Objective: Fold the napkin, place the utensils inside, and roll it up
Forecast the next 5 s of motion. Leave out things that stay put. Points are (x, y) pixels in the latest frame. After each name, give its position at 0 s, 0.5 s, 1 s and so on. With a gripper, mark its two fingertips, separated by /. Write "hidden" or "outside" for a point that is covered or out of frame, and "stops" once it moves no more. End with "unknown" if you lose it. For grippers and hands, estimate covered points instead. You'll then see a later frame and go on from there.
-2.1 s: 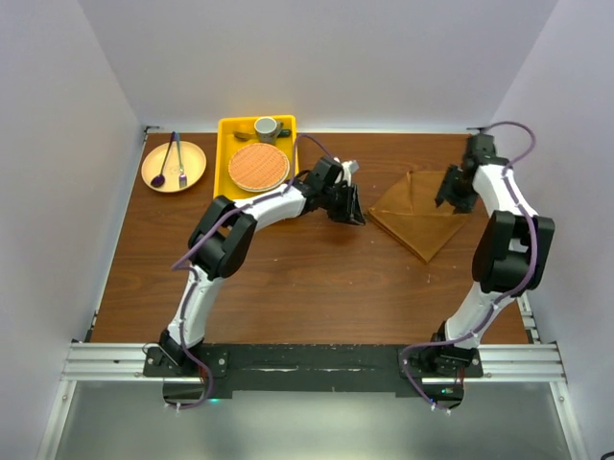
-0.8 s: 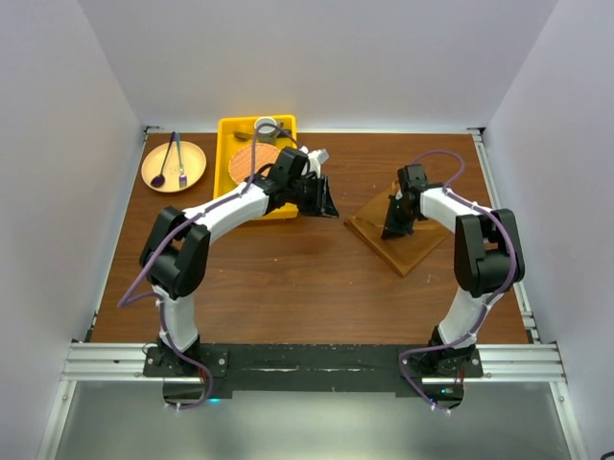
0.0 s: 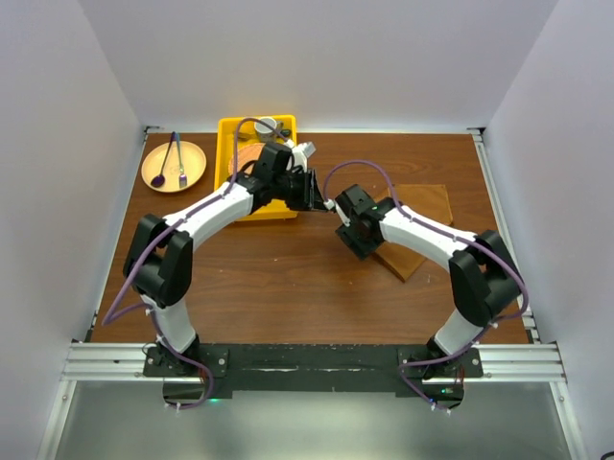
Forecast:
brown cloth napkin: (404, 225) (404, 225) (404, 225) (404, 225) (403, 225) (399, 226) (392, 235) (384, 241) stops
robot's left gripper: (322, 209)/(327, 208) (314, 218)/(319, 218) (316, 216)/(321, 215) (315, 216)/(320, 215) (314, 214)/(319, 214) (312, 214)/(317, 213) (320, 228)/(334, 223) (320, 234)/(340, 223) (320, 243)/(342, 226) (332, 245)/(352, 228) (340, 242)/(347, 235)
robot's right gripper: (365, 253)/(380, 239) (365, 258)/(377, 244) (372, 252)/(380, 242) (373, 251)/(381, 241) (373, 248)/(377, 243) (369, 242)/(369, 242) (350, 246)/(351, 246) (344, 253)/(345, 253) (346, 253)/(346, 253) (348, 254)/(348, 254) (350, 255)/(351, 255)

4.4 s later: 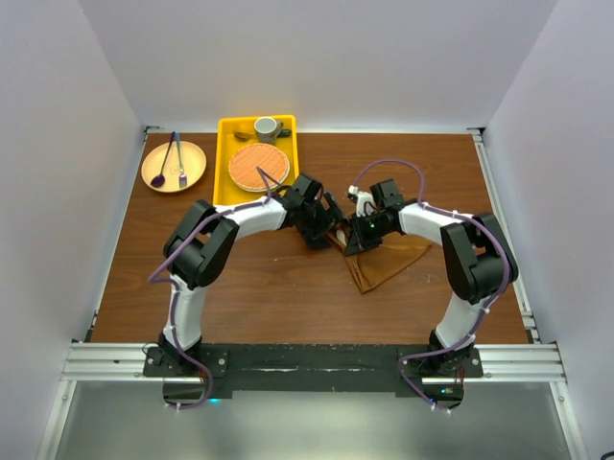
brown cloth napkin: (382, 244) (384, 243) (385, 241) (386, 239) (386, 238) (385, 237) (383, 234) (383, 232) (384, 238) (386, 241) (388, 241)
robot's left gripper: (331, 244)/(352, 227) (340, 242)/(348, 234) (340, 242)/(341, 241) (338, 243)/(339, 243) (337, 243)/(338, 243) (335, 241)/(336, 240) (334, 239)/(335, 239) (334, 236)/(335, 235) (333, 237)/(337, 234) (335, 234)/(350, 228) (333, 231)/(353, 223)
robot's right gripper: (347, 254)/(347, 254) (349, 255)/(349, 255) (347, 258)/(358, 252) (343, 265)/(359, 254) (339, 259)/(354, 248) (343, 254)/(350, 249) (336, 259)/(353, 246) (343, 251)/(345, 249) (342, 254)/(342, 254) (351, 255)/(351, 255) (353, 255)/(353, 255)

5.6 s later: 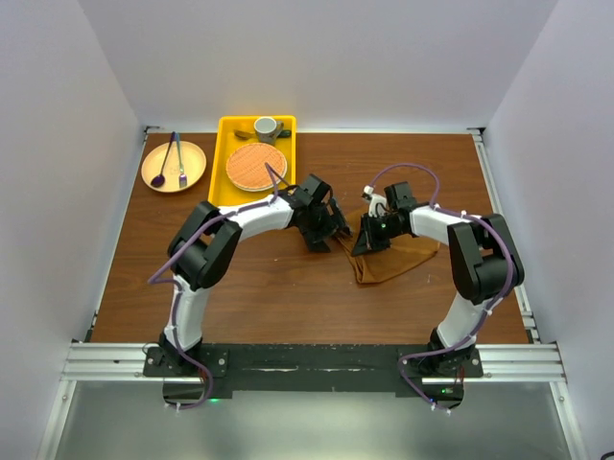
robot's left gripper: (330, 249)/(351, 236) (342, 240)/(342, 240) (342, 240)/(342, 240) (343, 240)/(343, 240) (342, 241)/(342, 241) (342, 240)/(342, 240) (341, 241)/(341, 241) (342, 241)/(342, 241) (341, 241)/(341, 241) (339, 243)/(344, 239) (332, 227)/(346, 221)
robot's right gripper: (353, 254)/(353, 254) (355, 252)/(355, 252) (342, 251)/(356, 244) (338, 259)/(350, 251) (342, 260)/(352, 252) (346, 261)/(355, 255) (344, 262)/(356, 253) (341, 260)/(354, 250) (347, 257)/(354, 252) (349, 255)/(349, 255) (357, 242)/(357, 242)

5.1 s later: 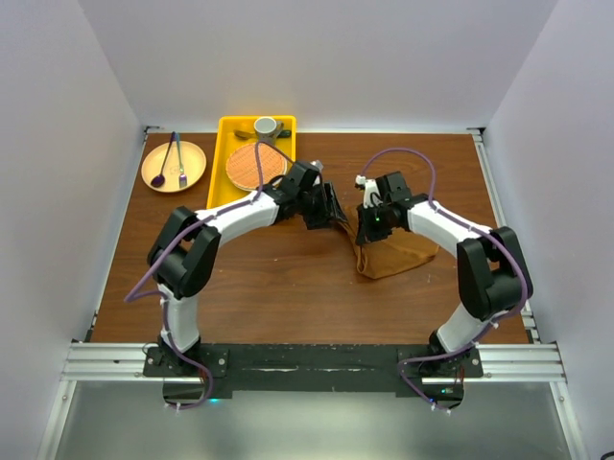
brown cloth napkin: (393, 238) (399, 236) (401, 235) (390, 241) (386, 243) (393, 241) (398, 240) (401, 240) (393, 244) (387, 249) (396, 247)
robot's left gripper: (332, 225)/(346, 220) (337, 224)/(345, 223) (346, 230)/(353, 229) (326, 227)/(333, 226) (318, 230)/(325, 229) (326, 238)/(333, 237) (339, 231)/(346, 230) (350, 232)/(356, 231) (340, 234)/(346, 233) (333, 237)/(338, 237) (346, 241)/(349, 241)
robot's right gripper: (358, 242)/(358, 242) (368, 241)/(368, 241) (367, 240)/(367, 240) (351, 247)/(351, 247) (338, 249)/(338, 249) (359, 243)/(359, 243) (365, 246)/(365, 246) (368, 246)/(368, 246) (357, 252)/(357, 252) (351, 257)/(351, 257) (364, 256)/(364, 256)

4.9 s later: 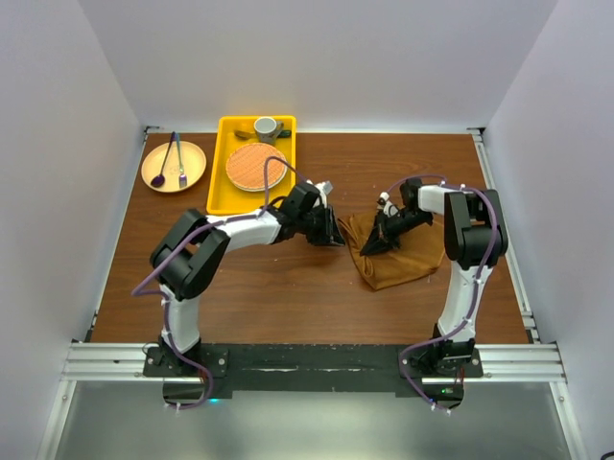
robot's left gripper: (341, 244)/(344, 243) (356, 241)/(357, 240) (364, 243)/(365, 243) (364, 244)/(364, 244) stops
robot's right gripper: (363, 255)/(363, 255) (363, 256)/(363, 256) (363, 256)/(363, 256) (366, 254)/(370, 256) (371, 248)/(385, 248) (359, 275)/(387, 269) (382, 272)/(392, 270) (372, 264)/(403, 259) (370, 266)/(381, 265) (370, 273)/(377, 271) (376, 276)/(376, 276)

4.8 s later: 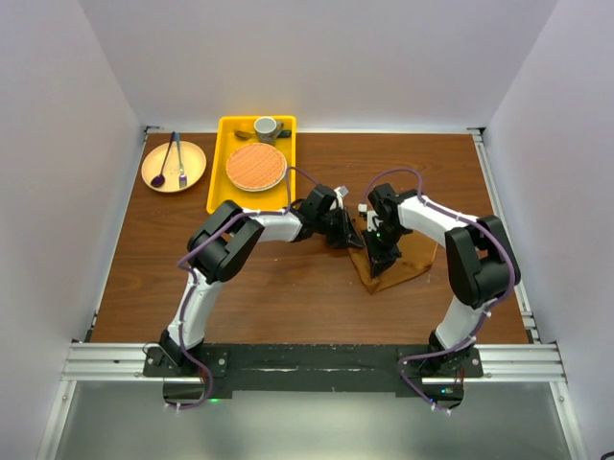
brown cloth napkin: (392, 249) (390, 249) (390, 249) (390, 249) (382, 248) (378, 247) stops
robot's left gripper: (361, 246)/(361, 246) (359, 246)/(359, 246) (358, 246)/(358, 246) (358, 246)/(358, 246) (350, 242)/(350, 242) (339, 219)/(340, 219) (337, 230)/(337, 230) (327, 223)/(330, 222) (328, 235)/(341, 230) (334, 253)/(343, 248) (335, 252)/(344, 247)
robot's right gripper: (373, 276)/(374, 275) (375, 277)/(377, 277) (365, 249)/(371, 248) (356, 256)/(360, 257) (353, 258)/(354, 258) stops

